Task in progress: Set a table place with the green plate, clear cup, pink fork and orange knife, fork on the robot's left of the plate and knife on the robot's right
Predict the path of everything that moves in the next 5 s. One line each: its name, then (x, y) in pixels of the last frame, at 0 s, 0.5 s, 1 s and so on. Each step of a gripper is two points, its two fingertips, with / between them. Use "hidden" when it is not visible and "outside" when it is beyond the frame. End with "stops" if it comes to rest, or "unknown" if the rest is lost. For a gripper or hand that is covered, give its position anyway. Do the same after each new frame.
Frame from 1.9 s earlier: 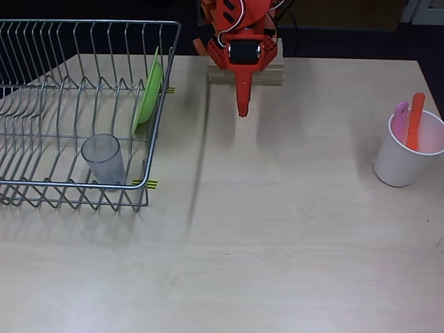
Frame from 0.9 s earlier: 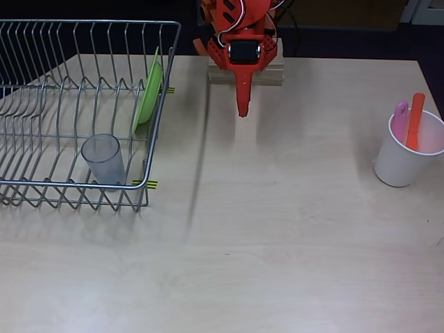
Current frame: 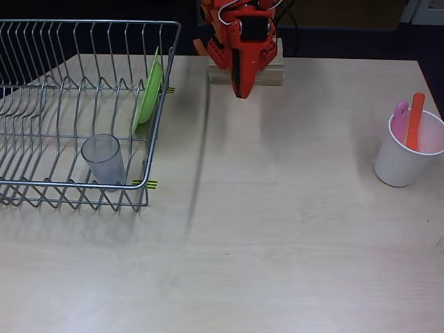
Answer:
green plate: (148, 92) (148, 92) (148, 92) (148, 92) (145, 92) (142, 82) (151, 57) (197, 74) (252, 137) (258, 155) (264, 162)
gripper: (238, 96)/(238, 96) (201, 83)/(201, 83) (180, 62)/(159, 59) (168, 56)/(140, 48) (162, 70)/(134, 63) (151, 71)/(150, 71) (161, 21)/(161, 20) (234, 33)/(234, 33) (283, 122)/(283, 122) (305, 149)/(290, 150) (323, 152)/(289, 155)

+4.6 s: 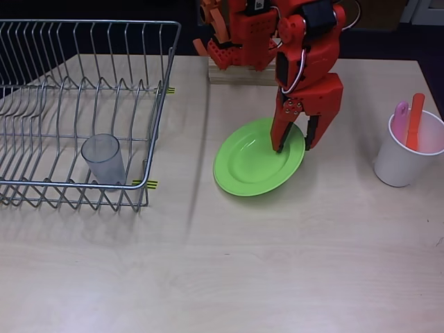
clear cup: (104, 161) (104, 161) (104, 161) (104, 161) (104, 161) (104, 161) (104, 161) (104, 161) (102, 160) (95, 119) (189, 128)
gripper: (310, 151)/(290, 152) (323, 152)/(289, 156) (248, 131)/(221, 134) (120, 91)/(94, 97) (115, 102)/(102, 112) (105, 117)/(104, 118) (110, 118)/(82, 159) (115, 134)/(89, 175) (109, 148)/(94, 171) (101, 115)/(88, 133) (174, 96)/(179, 106)

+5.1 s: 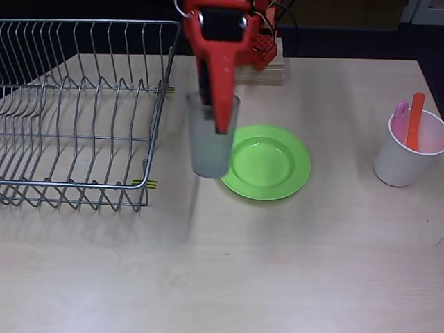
clear cup: (213, 133) (263, 196) (279, 216) (277, 217) (277, 224) stops
pink fork: (397, 134) (397, 134) (397, 134) (397, 134) (397, 134) (397, 134) (397, 134) (397, 134) (397, 134) (398, 129) (400, 115)
gripper: (208, 122)/(217, 135) (270, 186)/(274, 214) (278, 200)/(285, 237) (278, 198)/(285, 240) (280, 180)/(290, 236) (289, 106)/(285, 141) (333, 92)/(348, 104) (364, 87)/(395, 106) (378, 100)/(404, 115) (388, 107)/(395, 110) (405, 91)/(405, 91)

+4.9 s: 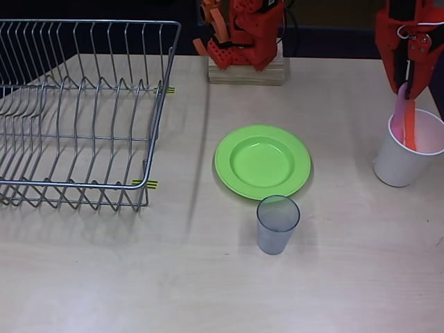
pink fork: (399, 118) (402, 101) (396, 96) (423, 95) (356, 169) (317, 177) (325, 165) (329, 166) (328, 169) stops
gripper: (400, 95)/(401, 95) (401, 75)/(401, 75) (389, 70)/(389, 70) (417, 49)/(417, 49) (335, 156)/(335, 156) (314, 147)/(314, 147) (325, 135)/(325, 135) (320, 136)/(321, 141) (319, 136)/(321, 148) (328, 121)/(335, 133) (374, 78)/(388, 87)

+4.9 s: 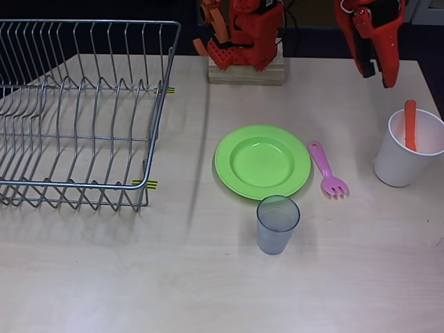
orange knife: (410, 137) (410, 137) (410, 137) (410, 136) hidden (374, 83) (265, 134) (228, 158) (215, 156) (202, 157) (194, 171)
gripper: (366, 80)/(380, 87) (401, 97)/(414, 109) (407, 104)/(414, 111) (411, 104)/(411, 104) outside (373, 38)/(373, 37) (252, 106)/(252, 106) (230, 128)/(230, 128) (222, 123)/(222, 123) (213, 125)/(213, 125) (211, 127)/(214, 132)

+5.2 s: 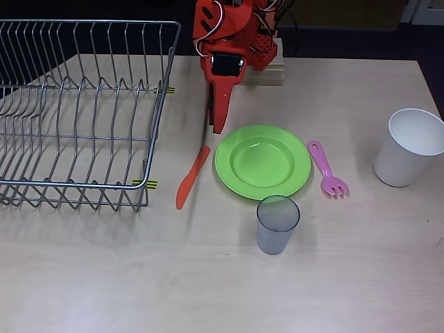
gripper: (211, 127)/(214, 133) (223, 119)/(223, 119) (258, 110)/(258, 110) (264, 114)/(264, 114) stops

